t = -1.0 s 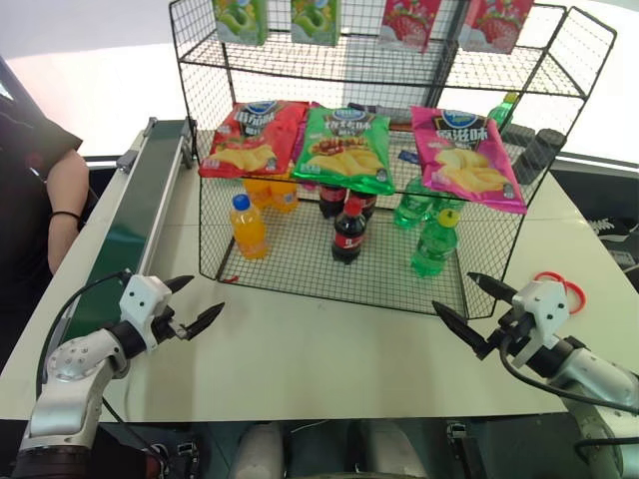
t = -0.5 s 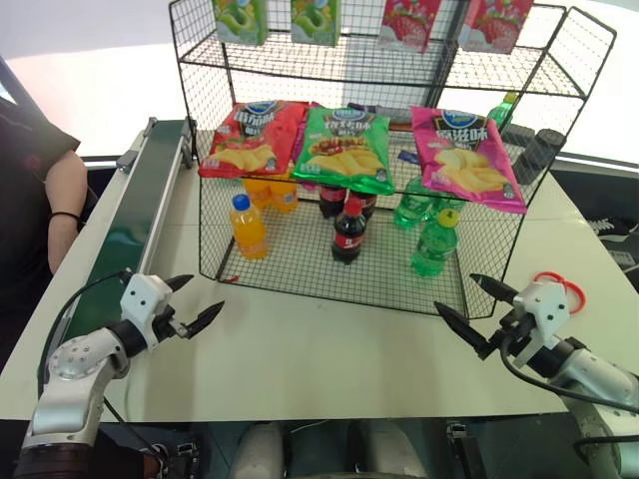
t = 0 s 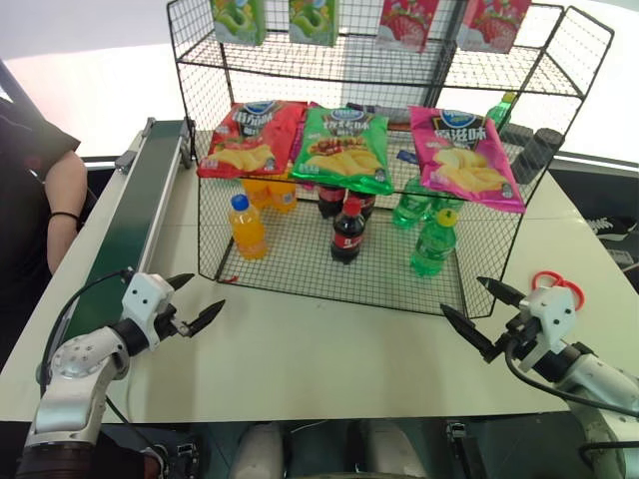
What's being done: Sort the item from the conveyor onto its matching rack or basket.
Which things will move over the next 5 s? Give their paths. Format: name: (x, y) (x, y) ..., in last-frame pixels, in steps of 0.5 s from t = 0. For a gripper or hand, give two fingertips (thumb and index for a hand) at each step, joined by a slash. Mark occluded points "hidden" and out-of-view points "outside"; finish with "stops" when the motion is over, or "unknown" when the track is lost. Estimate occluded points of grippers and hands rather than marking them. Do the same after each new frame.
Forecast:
green soda bottle with yellow cap: (434, 244) (434, 244) (434, 244) (434, 244) (380, 263) (112, 104) (116, 90) (145, 112) (135, 134) (124, 156) (108, 185)
left gripper: (195, 274)/(226, 299) (196, 275)/(226, 300) (196, 273)/(227, 298) (198, 273)/(229, 297) (199, 272)/(230, 297) (198, 272)/(230, 297) (176, 263)/(211, 283) (136, 260)/(179, 269) (111, 263)/(159, 265) (87, 267)/(139, 261) (67, 265)/(123, 258)
right gripper: (439, 303)/(476, 277) (439, 302)/(475, 276) (438, 300)/(474, 274) (435, 300)/(470, 274) (432, 298)/(468, 272) (431, 297)/(467, 271) (422, 289)/(456, 261) (397, 291)/(428, 260) (363, 308)/(391, 272) (329, 325)/(353, 283) (321, 328)/(343, 284)
human hand: (75, 267)/(62, 287) (77, 229)/(60, 254) (186, 190)/(179, 210) (405, 211)/(431, 206) (383, 230)/(399, 237) (66, 47)/(85, 46) (83, 54)/(99, 49) (129, 79)/(143, 73) outside outside (68, 264)/(54, 283)

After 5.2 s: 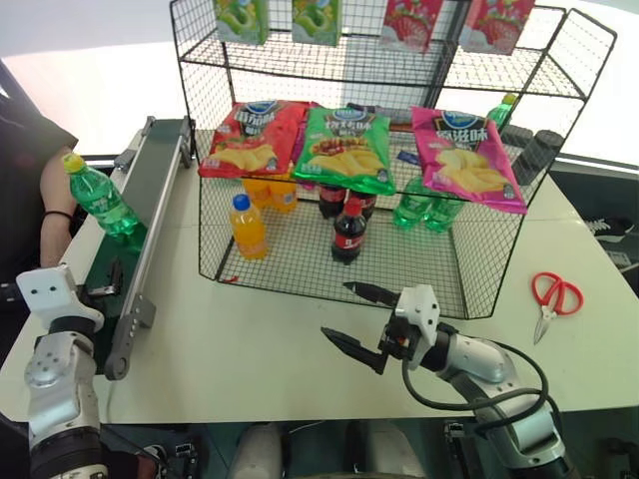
green soda bottle with yellow cap: (101, 198) (102, 204) (109, 203) (145, 214) (296, 269) (323, 279) (332, 286) (361, 277) (412, 255) (435, 245) (436, 244)
left gripper: (60, 264)/(117, 256) (73, 248)/(130, 243) (92, 228)/(148, 227) (139, 222)/(189, 228) (296, 266)/(318, 294) (328, 272)/(343, 309) (338, 273)/(352, 321) (329, 274)/(343, 324) (312, 274)/(326, 318) (316, 270)/(332, 316) (319, 268)/(335, 313)
right gripper: (321, 327)/(342, 283) (319, 325)/(340, 281) (317, 323)/(337, 279) (316, 318)/(335, 273) (312, 301)/(330, 257) (311, 305)/(334, 265) (311, 302)/(336, 267) (335, 283)/(365, 256) (387, 251)/(423, 239) (414, 238)/(452, 236) (417, 241)/(458, 237)

